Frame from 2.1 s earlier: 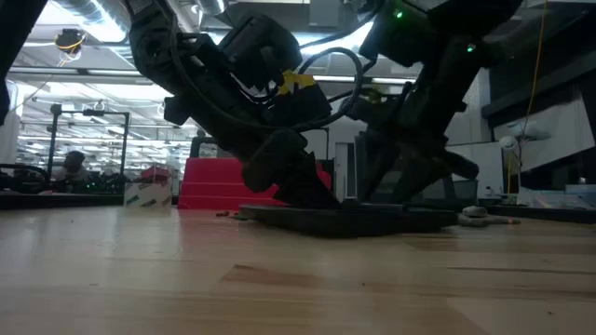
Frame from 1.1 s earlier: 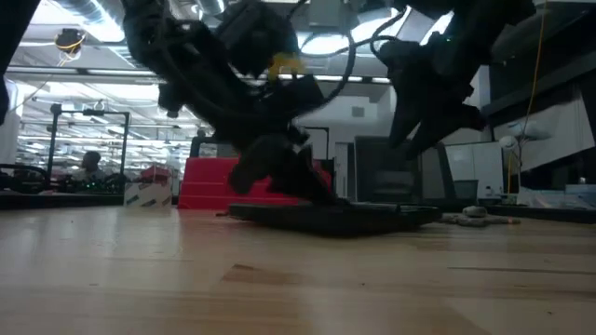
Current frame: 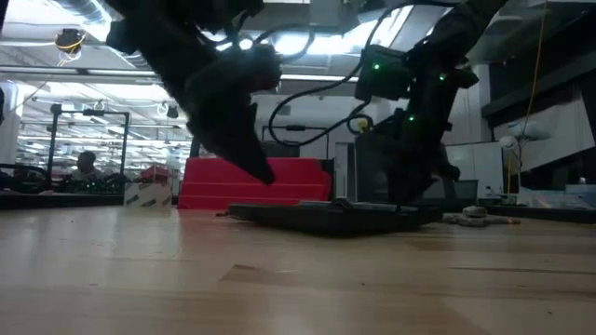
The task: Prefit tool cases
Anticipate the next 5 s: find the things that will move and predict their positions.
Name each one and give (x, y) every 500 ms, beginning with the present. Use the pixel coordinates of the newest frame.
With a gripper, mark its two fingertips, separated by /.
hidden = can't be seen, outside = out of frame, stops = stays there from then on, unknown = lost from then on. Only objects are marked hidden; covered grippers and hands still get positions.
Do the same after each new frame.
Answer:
black plastic tool case: (335, 219) (313, 219) (308, 219) (308, 219) (302, 218) (302, 218) (304, 219) (352, 216) (396, 218) stops
metal die wrench with two handles: (340, 204) (320, 205) (317, 205) (317, 205) (313, 204) (313, 204) (316, 205) (348, 203) (324, 197) stops
left gripper: (269, 184)/(274, 180) (251, 184)/(256, 181) (282, 185)/(287, 181) (284, 185)/(290, 181) (288, 188)/(293, 183) (296, 202)/(302, 197) (308, 204)/(313, 200) (348, 204)/(352, 199) (331, 174)/(334, 168) (319, 146)/(324, 142) (346, 164)/(331, 172)
right gripper: (391, 203)/(400, 206) (411, 218)/(418, 223) (403, 212)/(412, 216) (376, 191)/(382, 194) (366, 209)/(373, 212) (364, 209)/(372, 212) (366, 210)/(373, 213) (374, 210)/(381, 213) (353, 206)/(360, 209) (353, 183)/(360, 187) (378, 143)/(385, 148)

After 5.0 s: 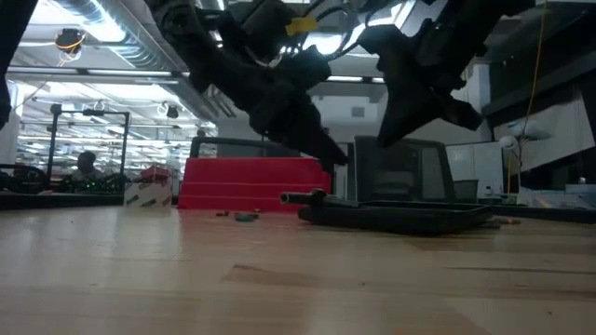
black plastic tool case: (396, 218) (396, 218) (396, 218) (398, 218) (401, 218) (402, 218) (402, 218) (402, 218) (402, 218) (392, 218) (353, 219)
metal die wrench with two handles: (319, 198) (319, 198) (319, 198) (317, 198) (291, 161) (217, 163) (164, 195) (154, 205) stops
left gripper: (346, 164)/(331, 172) (304, 164)/(309, 154) (304, 187)/(320, 178) (301, 204)/(309, 196) (279, 170)/(285, 164) (203, 168)/(209, 164) (150, 189)/(145, 182) (191, 196)/(183, 188) (272, 203)/(271, 197) (327, 209)/(333, 205) (290, 213)/(296, 211)
right gripper: (378, 143)/(385, 148) (395, 155)/(413, 161) (397, 157)/(415, 164) (393, 157)/(413, 163) (391, 155)/(411, 162) (383, 151)/(404, 159) (386, 151)/(406, 160) (420, 156)/(436, 165) (468, 161)/(481, 168) (505, 166)/(514, 171) (486, 174)/(495, 178)

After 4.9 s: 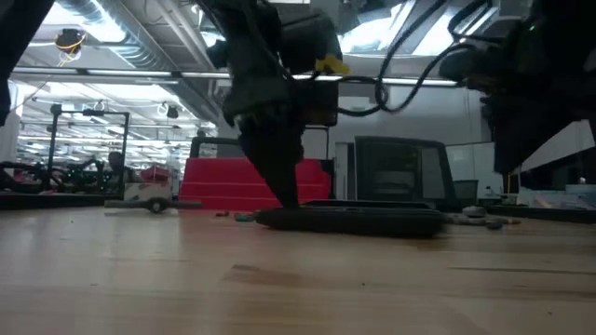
black plastic tool case: (351, 219) (359, 220) (343, 221) (343, 221) (344, 222) (389, 223) (399, 223) stops
left gripper: (292, 213)/(297, 210) (282, 214)/(290, 212) (292, 163)/(298, 158) (285, 183)/(289, 181) (270, 211)/(277, 208) (262, 221)/(270, 218) (281, 135)/(234, 150) (233, 100)/(171, 139) (197, 109)/(143, 154) (200, 122)/(142, 153) (181, 166)/(150, 175)
right gripper: (495, 171)/(505, 176) (450, 183)/(458, 188) (469, 153)/(477, 156) (467, 139)/(473, 142) (462, 136)/(468, 140) (461, 136)/(468, 140) (452, 132)/(459, 135) (428, 96)/(487, 98) (442, 79)/(502, 98) (465, 89)/(494, 121) (463, 130)/(507, 149)

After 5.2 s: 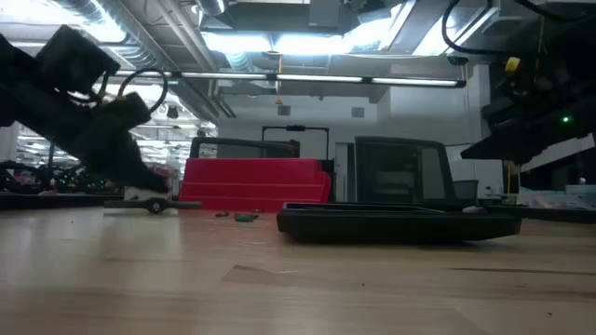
left gripper: (168, 191)/(156, 190) (166, 138)/(137, 159) (164, 85)/(117, 127) (164, 78)/(112, 123) (164, 78)/(115, 120) stops
right gripper: (460, 154)/(518, 164) (462, 127)/(506, 147) (463, 99)/(494, 130) (464, 94)/(492, 127) (463, 96)/(492, 128) (464, 100)/(492, 128) (463, 92)/(492, 127) (463, 82)/(492, 126) stops

